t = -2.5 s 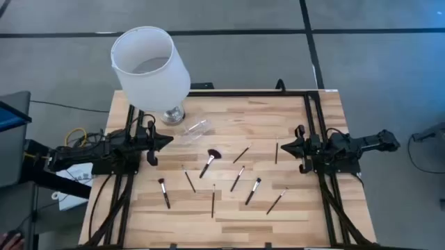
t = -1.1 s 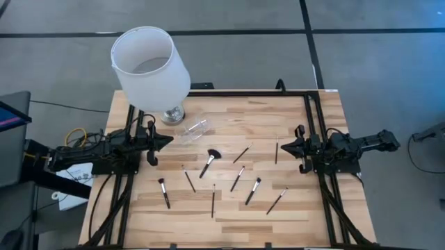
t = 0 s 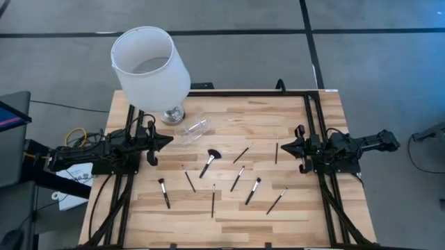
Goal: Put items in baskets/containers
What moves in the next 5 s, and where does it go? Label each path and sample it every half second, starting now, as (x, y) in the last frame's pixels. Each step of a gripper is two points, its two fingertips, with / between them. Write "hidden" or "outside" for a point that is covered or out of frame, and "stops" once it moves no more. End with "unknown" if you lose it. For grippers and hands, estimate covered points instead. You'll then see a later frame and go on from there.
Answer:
thin black makeup brush: (277, 151) (277, 151) (277, 151) (277, 151) (277, 151) (277, 151) (277, 151) hidden hidden (270, 147) (268, 146)
robot's left gripper: (173, 138)/(174, 139) (173, 138)/(173, 138) (173, 139)/(173, 139) (173, 143)/(173, 145) (174, 139)/(174, 144) (174, 134)/(174, 139) (188, 138)/(189, 143) stops
robot's right gripper: (280, 147)/(280, 147) (280, 147)/(280, 147) (280, 147)/(280, 147) (282, 145)/(282, 145) (279, 136)/(279, 136) (270, 141)/(272, 138) (271, 143)/(275, 140) (277, 140)/(281, 139) (275, 141)/(280, 140) (275, 137)/(279, 137) (273, 136)/(277, 136)

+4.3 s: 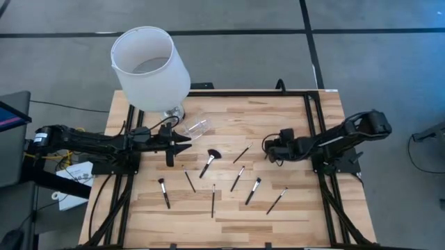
thin black makeup brush: (271, 148) (268, 147) (268, 145) (268, 146) (269, 147) (269, 147) (269, 146) (262, 144) (245, 145) (220, 150) (209, 152)
robot's left gripper: (191, 139)/(192, 145) (191, 139)/(192, 145) (191, 139)/(192, 145) (191, 139)/(192, 145) (191, 139)/(192, 145) (191, 139)/(192, 145) (191, 140)/(192, 145) (192, 142)/(192, 147) (200, 153)/(199, 158) (207, 153)/(207, 159) (205, 152)/(204, 158)
robot's right gripper: (275, 139)/(279, 139) (273, 136)/(278, 136) (270, 134)/(274, 135) (271, 135)/(274, 135) (267, 136)/(268, 136) (265, 142)/(269, 140) (267, 141)/(272, 140) (263, 143)/(263, 143) (235, 142)/(235, 141) (210, 150)/(210, 150) (205, 152)/(205, 152)

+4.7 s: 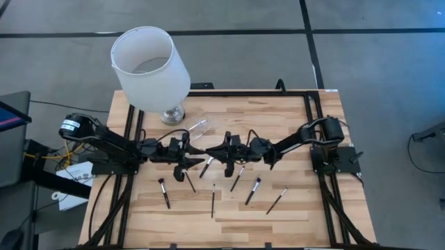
thin black makeup brush: (210, 152) (209, 153) (208, 153) (208, 153) (208, 153) (208, 151) (206, 131) (202, 121) (197, 119) (195, 124) (200, 124)
robot's left gripper: (206, 152)/(205, 158) (204, 151)/(204, 157) (203, 150)/(203, 157) (203, 152)/(203, 156) (203, 154)/(203, 154) (203, 152)/(203, 153) (202, 130)/(202, 130) (202, 121)/(202, 122) (197, 119)/(197, 119) (198, 122)/(198, 122) (199, 122)/(201, 125)
robot's right gripper: (205, 152)/(205, 152) (206, 154)/(206, 153) (205, 154)/(205, 153) (206, 154)/(206, 153) (206, 154)/(206, 153) (206, 151)/(206, 145) (214, 143)/(216, 133) (217, 143)/(219, 134) stops

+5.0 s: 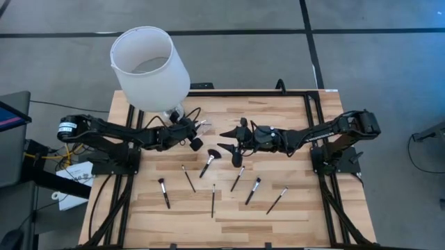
thin black makeup brush: (243, 153) (243, 153) (243, 153) (243, 153) (244, 153) (243, 153) (237, 154) (236, 155) stops
robot's left gripper: (199, 122)/(201, 125) (198, 137)/(199, 143) (203, 150)/(204, 154) (203, 149)/(204, 153) (203, 148)/(205, 152) (203, 145)/(205, 149) (204, 149)/(206, 153) (205, 149)/(206, 154) (205, 149)/(206, 154) (205, 149)/(206, 153) (217, 163)/(217, 168)
robot's right gripper: (217, 144)/(219, 136) (226, 147)/(227, 137) (235, 142)/(236, 134) (241, 163)/(240, 157) (240, 158)/(238, 152) (244, 157)/(242, 152) (239, 158)/(239, 157) (235, 159)/(234, 156) (238, 162)/(236, 157) (241, 160)/(240, 155) (239, 159)/(239, 158)

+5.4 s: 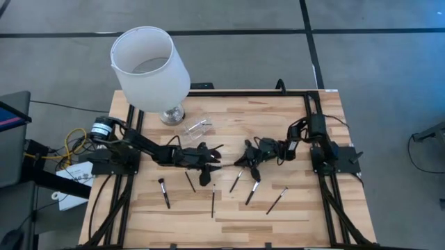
thin black makeup brush: (233, 165) (226, 165) (223, 169) (222, 167) (219, 165) (198, 154) (190, 155) (190, 155) (190, 155) (190, 153) (190, 150)
small black and silver makeup brush: (237, 180) (235, 190) stops
robot's left gripper: (221, 163)/(221, 168) (221, 166)/(221, 174) (221, 164)/(221, 171) (221, 166)/(221, 169) (221, 167)/(221, 167) (199, 152)/(199, 152) (193, 154)/(193, 155) (193, 155)/(193, 156) (193, 155)/(193, 156) (194, 153)/(194, 153) (194, 152)/(193, 153)
robot's right gripper: (234, 165)/(234, 164) (227, 165)/(227, 165) (223, 169)/(223, 169) (223, 167)/(223, 167) (220, 162)/(220, 159) (231, 149)/(231, 143) (200, 152)/(200, 146) (193, 158)/(192, 153) (193, 158)/(192, 152) (191, 154)/(191, 150) (190, 151)/(190, 150)

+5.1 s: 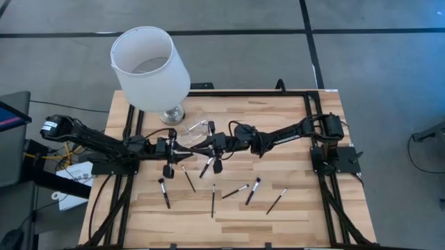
thin black makeup brush: (190, 149) (193, 138) (196, 125) (195, 125) (197, 128) stops
robot's left gripper: (194, 150)/(194, 153) (192, 139)/(193, 144) (190, 139)/(191, 143) (192, 141)/(192, 145) (192, 141)/(192, 146) (192, 142)/(193, 147) (192, 140)/(193, 145) (191, 135)/(193, 139) (191, 134)/(192, 139) (191, 134)/(192, 139) (194, 151)/(193, 155)
robot's right gripper: (190, 151)/(190, 151) (198, 139)/(198, 139) (195, 121)/(195, 121) (192, 123)/(192, 121) (190, 126)/(192, 121) (215, 164)/(212, 154) (254, 163)/(252, 156) (252, 186)/(250, 180) (253, 199)/(249, 190) (249, 193)/(248, 191) (230, 196)/(229, 195)

